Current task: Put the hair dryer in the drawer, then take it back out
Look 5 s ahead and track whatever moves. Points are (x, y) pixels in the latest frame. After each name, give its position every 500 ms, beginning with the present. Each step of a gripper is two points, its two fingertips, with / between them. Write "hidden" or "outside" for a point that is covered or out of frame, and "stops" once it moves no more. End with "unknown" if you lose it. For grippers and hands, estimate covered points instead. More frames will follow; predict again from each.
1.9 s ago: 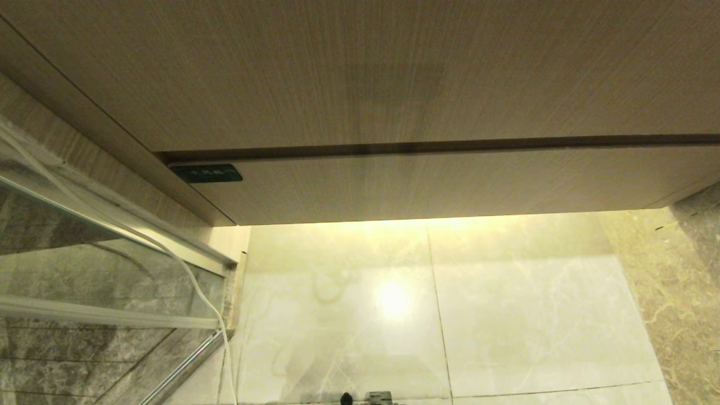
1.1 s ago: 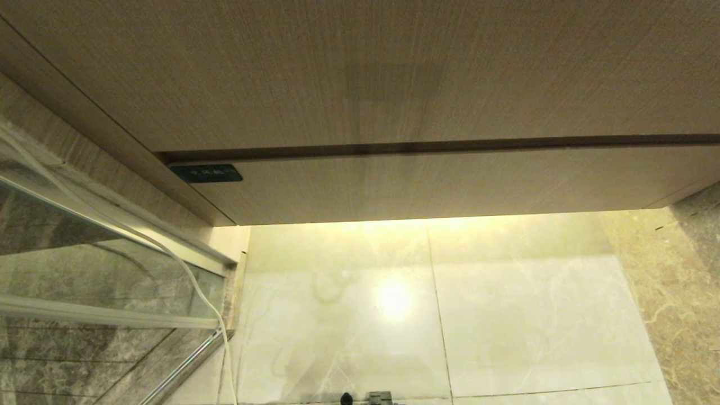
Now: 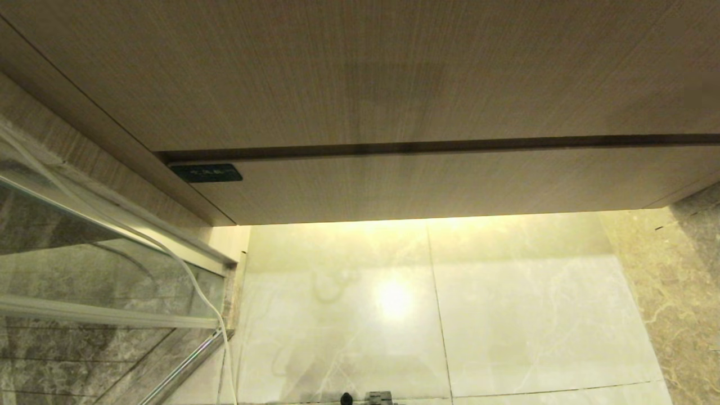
right gripper: outside outside outside outside outside (692, 266)/(692, 270) (694, 198)/(693, 203) (689, 202)/(688, 208) (684, 218)/(681, 224) (677, 228)/(674, 234) (669, 237)/(666, 243)

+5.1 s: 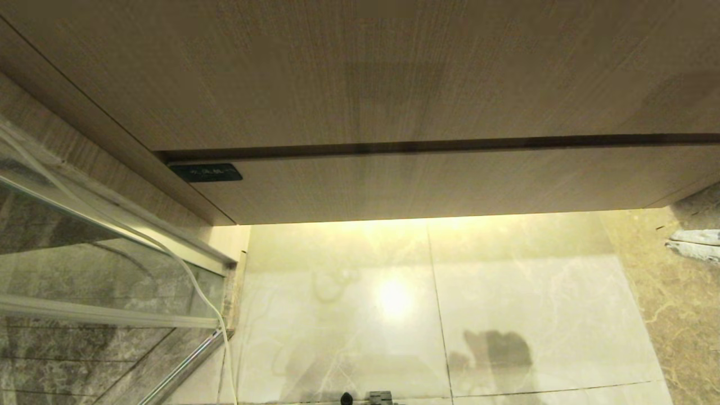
right gripper: (668, 239)/(665, 244) (666, 236)/(663, 242) (658, 237)/(656, 243) (617, 256)/(615, 262) (576, 276)/(575, 281) (557, 272)/(557, 278) (570, 273)/(570, 277) (587, 253)/(585, 259) (603, 252)/(601, 258) stops

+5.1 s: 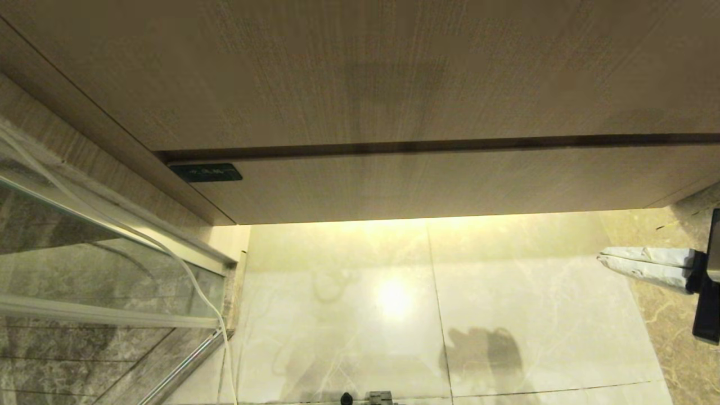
right gripper: (600, 252)/(597, 258) (607, 239)/(604, 247) (595, 202)/(583, 247) (581, 177)/(563, 244) (575, 159)/(554, 234) (553, 155)/(535, 227) (533, 153)/(516, 221) (518, 150)/(503, 215) (509, 145)/(495, 207) (507, 144)/(493, 206) (505, 141)/(491, 200)

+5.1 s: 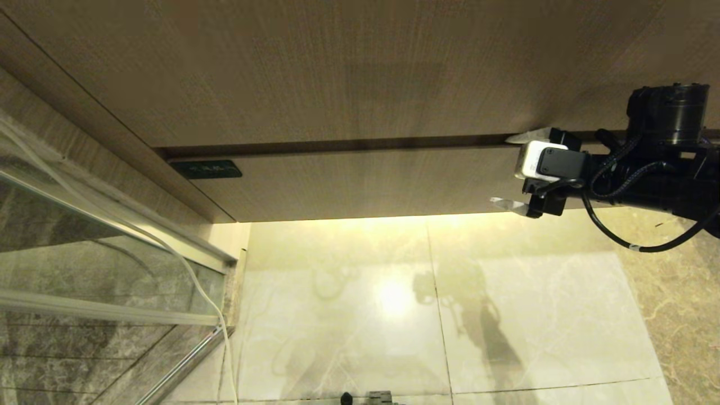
right gripper: (505, 141)/(491, 199) (510, 140)/(493, 200) (535, 143)/(518, 208) (550, 158)/(532, 228) (551, 169)/(535, 240) (547, 163)/(530, 234) (539, 159)/(520, 227) (530, 155)/(509, 220) (530, 147)/(507, 211) (526, 143)/(502, 207) (523, 139)/(498, 201)

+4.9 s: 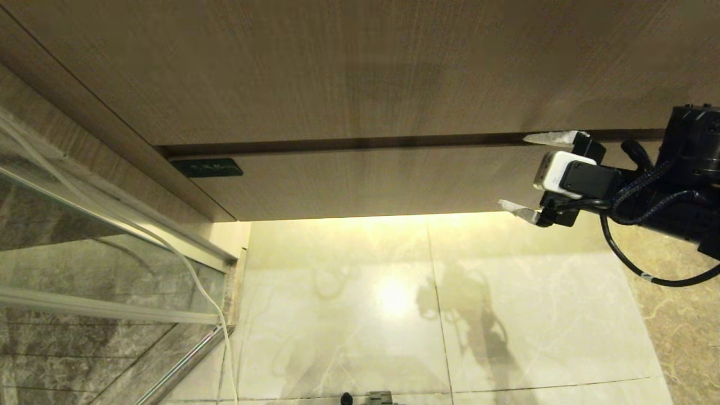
right gripper: (523, 138)/(498, 201) (521, 140)/(497, 201) (518, 142)/(494, 201) (519, 147)/(494, 205) (539, 167)/(515, 229) (559, 187)/(537, 253) (587, 202)/(563, 274) (636, 205)/(603, 286) (605, 193)/(575, 274) (568, 176)/(542, 252) (532, 156)/(510, 227)

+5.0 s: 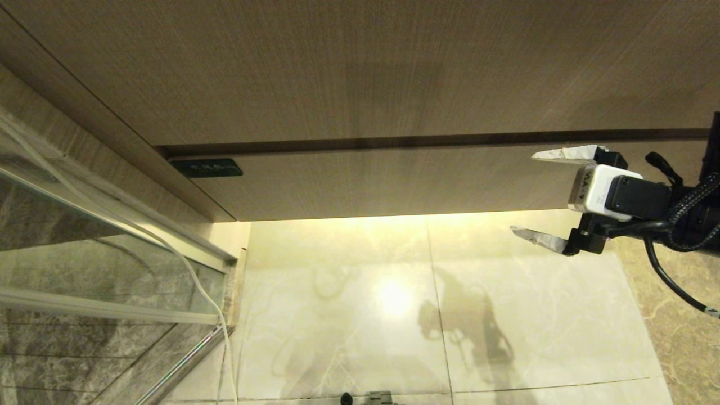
wooden drawer with green label: (446, 183) (446, 183) (446, 183) (446, 183) (446, 183) (446, 184) (446, 193) (446, 210) (447, 213) (448, 218) (450, 225)
right gripper: (532, 156)/(510, 227) (525, 146)/(504, 213) (522, 141)/(501, 206) (519, 139)/(497, 201) (518, 139)/(496, 199) (514, 140)/(491, 197) (517, 154)/(496, 212) (525, 181)/(509, 238) (574, 187)/(553, 249) (659, 195)/(626, 261) outside

